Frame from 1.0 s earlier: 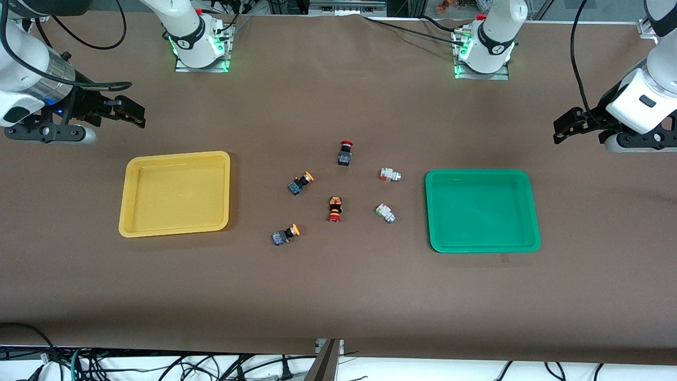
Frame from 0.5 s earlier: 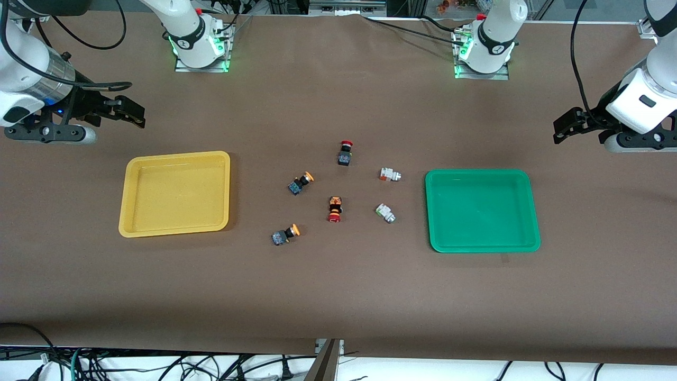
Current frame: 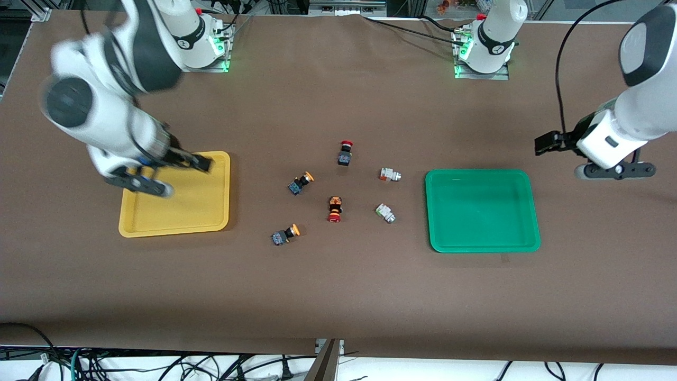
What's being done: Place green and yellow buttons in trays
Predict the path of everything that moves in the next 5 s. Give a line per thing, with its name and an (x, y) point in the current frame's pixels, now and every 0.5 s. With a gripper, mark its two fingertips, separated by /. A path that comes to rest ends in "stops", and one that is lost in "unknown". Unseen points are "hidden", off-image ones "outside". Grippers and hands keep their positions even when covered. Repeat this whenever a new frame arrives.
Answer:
yellow-capped black button: (286, 234) (286, 234) (286, 234) (278, 230) (233, 213) (174, 193) (176, 190) hidden (176, 190) (176, 190) hidden
yellow-capped black button: (300, 183) (300, 183) (300, 183) (300, 183) (300, 183) (300, 183) (300, 183) (300, 183) (300, 183) (287, 185) (238, 188)
white and green button: (385, 213) (385, 213) (385, 213) hidden hidden hidden hidden hidden hidden hidden (476, 216)
robot's left gripper: (537, 152)/(575, 151) (475, 192)/(504, 179) (395, 221)/(415, 200) (379, 224)/(396, 203) (370, 224)/(387, 204) (373, 227)/(389, 208) (378, 216)/(385, 209) (431, 208)/(439, 202) (463, 217)/(477, 210) (420, 205)/(440, 183) (393, 195)/(402, 169)
robot's right gripper: (170, 160)/(204, 169) (264, 212)/(282, 231) (275, 232)/(290, 252) (281, 236)/(289, 246) (222, 218)/(234, 223) (165, 196)/(176, 198) (190, 188)/(214, 200) (269, 181)/(287, 199) (295, 175)/(312, 192) (295, 180)/(302, 187) (229, 183)/(238, 188)

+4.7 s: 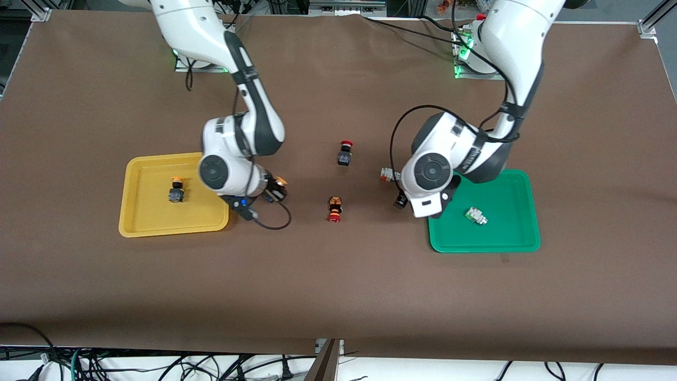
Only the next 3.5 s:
yellow-capped black button: (274, 187) (206, 189) stops
white button with red tab: (389, 175) hidden hidden hidden hidden (506, 197) stops
robot's left gripper: (401, 198)/(415, 173) (389, 189)/(396, 163) (386, 185)/(391, 167) (393, 180)/(396, 171) (468, 187)/(476, 179) (499, 204)/(509, 197) (512, 214)/(540, 199) (561, 182)/(602, 182)
robot's right gripper: (272, 183)/(279, 189) (203, 183)/(211, 187) (196, 180)/(219, 191) (174, 164)/(205, 174) (129, 137)/(164, 144) (84, 116)/(123, 118) (80, 113)/(120, 114) (88, 116)/(129, 116)

